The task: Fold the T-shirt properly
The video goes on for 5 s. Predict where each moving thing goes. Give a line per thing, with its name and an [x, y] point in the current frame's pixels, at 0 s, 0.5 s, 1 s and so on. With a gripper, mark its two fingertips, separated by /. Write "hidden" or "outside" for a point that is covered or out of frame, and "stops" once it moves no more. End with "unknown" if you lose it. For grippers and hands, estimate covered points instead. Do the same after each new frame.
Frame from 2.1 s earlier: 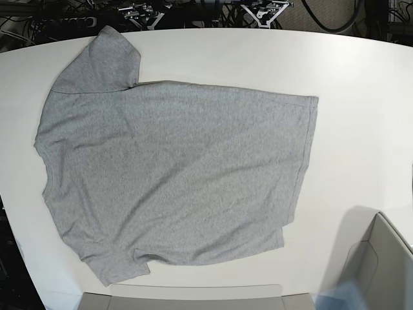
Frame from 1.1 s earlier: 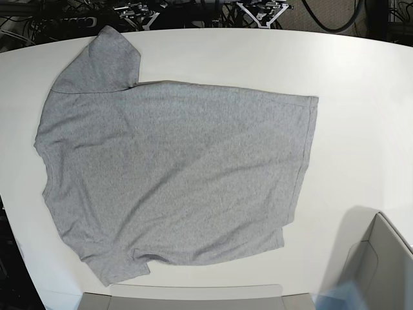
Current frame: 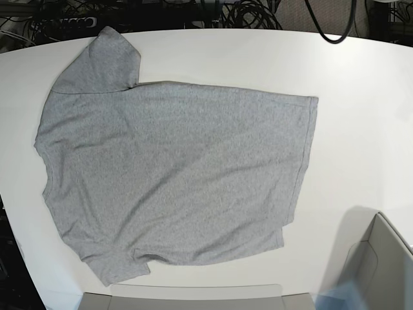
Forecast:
grey T-shirt: [165, 165] [165, 165] [165, 165] [165, 165] [165, 165] [165, 165] [165, 165] [165, 165] [165, 165] [166, 163] [174, 154]
robot's left gripper: [276, 0]/outside [293, 15]/[292, 15] [297, 29]/[294, 28] [294, 34]/[291, 34] [294, 38]/[291, 38] [295, 63]/[290, 63] [315, 102]/[309, 104] [330, 97]/[325, 100] [315, 100]/[310, 103] [296, 103]/[296, 103] [315, 83]/[315, 83]
robot's right gripper: [135, 2]/[134, 2] [110, 19]/[109, 19] [90, 27]/[78, 24] [67, 46]/[59, 40] [84, 66]/[76, 59] [90, 62]/[83, 55] [95, 61]/[87, 54] [95, 60]/[88, 54] [96, 60]/[88, 54] [96, 54]/[95, 53] [90, 42]/[90, 42]

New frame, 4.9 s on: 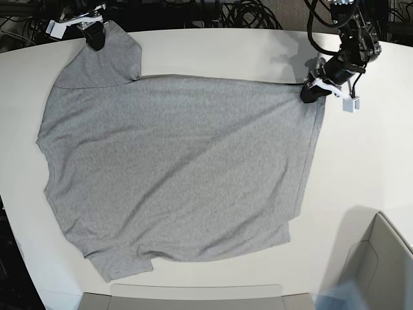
grey T-shirt: [170, 160] [185, 137] [193, 128] [193, 138] [193, 149] [192, 161] [193, 165] [193, 168] stops
robot's left gripper: [310, 88]/[309, 88] [319, 62]/[319, 62] [333, 58]/[332, 58] [335, 75]/[334, 75] [340, 102]/[339, 103] [336, 129]/[335, 130] [331, 140]/[331, 140] [324, 144]/[323, 144] [315, 155]/[314, 155] [319, 155]/[313, 158] [324, 156]/[318, 159]
robot's right gripper: [93, 46]/[93, 46] [86, 33]/[86, 33] [80, 41]/[80, 41] [75, 60]/[74, 60] [74, 90]/[74, 90] [94, 130]/[93, 130] [88, 171]/[88, 171] [84, 184]/[84, 184] [95, 186]/[94, 186] [96, 193]/[80, 192] [80, 195]/[62, 193]

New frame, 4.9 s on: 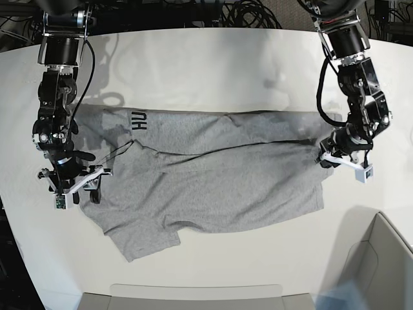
grey T-shirt: [193, 171] [193, 171] [193, 171] [193, 171] [193, 171] [192, 170] [193, 157] [190, 135] [179, 124] [175, 122] [174, 121]
robot's left gripper: [324, 159]/[318, 162] [322, 128]/[316, 130] [322, 123]/[316, 125] [336, 110]/[329, 111] [335, 121]/[329, 124] [327, 117]/[326, 117] [339, 89]/[339, 89] [341, 59]/[341, 59] [345, 39]/[345, 39] stops
robot's right gripper: [93, 202]/[75, 201] [51, 134]/[35, 130] [65, 112]/[51, 109] [76, 121]/[61, 120] [74, 120]/[60, 118] [62, 119]/[60, 119] [59, 105]/[57, 105] [47, 84]/[45, 83] [37, 67]/[36, 67] [35, 73]/[30, 72] [24, 79]/[15, 78]

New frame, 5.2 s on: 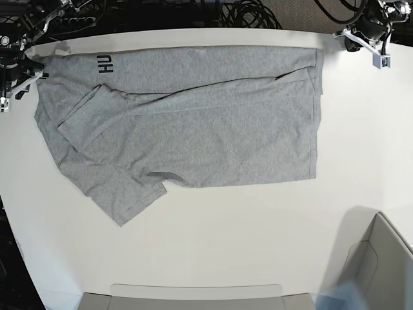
robot's left gripper: [348, 47]/[347, 47] [333, 90]/[332, 90] [333, 103]/[331, 103] [332, 102]/[331, 102] [330, 97]/[329, 97] [327, 101]/[326, 101] [328, 100]/[326, 100] [328, 104]/[326, 104] [321, 163]/[314, 163] [310, 164]/[302, 164] [299, 165]/[294, 165]
robot's right gripper: [15, 100]/[5, 98] [58, 172]/[47, 173] [98, 191]/[89, 192] [86, 175]/[77, 174] [92, 177]/[82, 178] [94, 214]/[79, 214] [89, 199]/[75, 196] [112, 197]/[99, 194] [115, 196]/[101, 194] [114, 196]/[100, 193] [111, 195]/[103, 193]

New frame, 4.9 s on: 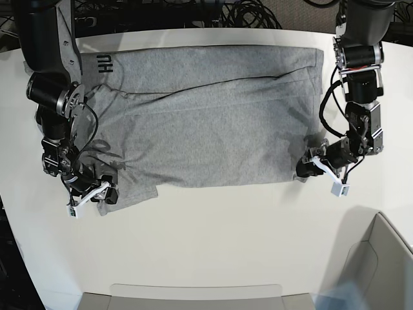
grey T-shirt: [175, 119] [174, 119] [176, 122] [176, 120] [176, 110] [178, 104] [177, 96] [177, 92] [176, 92] stops
robot's left gripper: [302, 166]/[294, 166] [297, 165]/[296, 165] [305, 175]/[304, 175] [305, 159]/[304, 159] [317, 146]/[316, 145] [315, 129]/[314, 129] [309, 108]/[308, 108] [313, 90]/[312, 89] [308, 82]/[307, 81] [311, 83]/[304, 80] [322, 92]/[309, 89]
robot's right gripper: [114, 195]/[101, 193] [104, 196]/[103, 196] [106, 219]/[104, 219] [104, 210]/[103, 211] [99, 186]/[97, 187] [70, 170]/[68, 171] [55, 148]/[54, 149] [59, 127]/[57, 127] [68, 104]/[67, 104] [62, 104]/[61, 105] [65, 102]/[61, 103]

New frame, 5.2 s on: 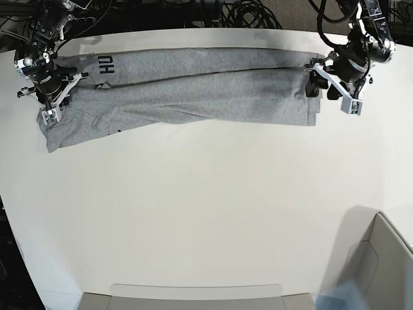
grey T-shirt: [174, 90] [174, 90] [174, 90] [174, 90] [173, 91] [173, 91] [199, 93] [202, 96] [193, 96] [181, 95] [173, 95]
robot's left gripper: [323, 90]/[304, 84] [340, 82]/[323, 79] [351, 93]/[334, 90] [329, 84]/[312, 81] [321, 81]/[305, 78] [303, 81]/[301, 80] [341, 90]/[340, 90] [341, 105]/[339, 104] [284, 102]/[281, 101] [236, 95]/[234, 94] [222, 96]/[220, 95]
robot's right gripper: [64, 103]/[61, 104] [65, 103]/[61, 104] [67, 102]/[63, 103] [68, 102]/[64, 103] [67, 102]/[63, 102] [67, 102]/[63, 103] [67, 102]/[63, 103] [69, 102]/[65, 103] [69, 102]/[65, 103] [74, 104]/[71, 105] [74, 104]/[71, 105]

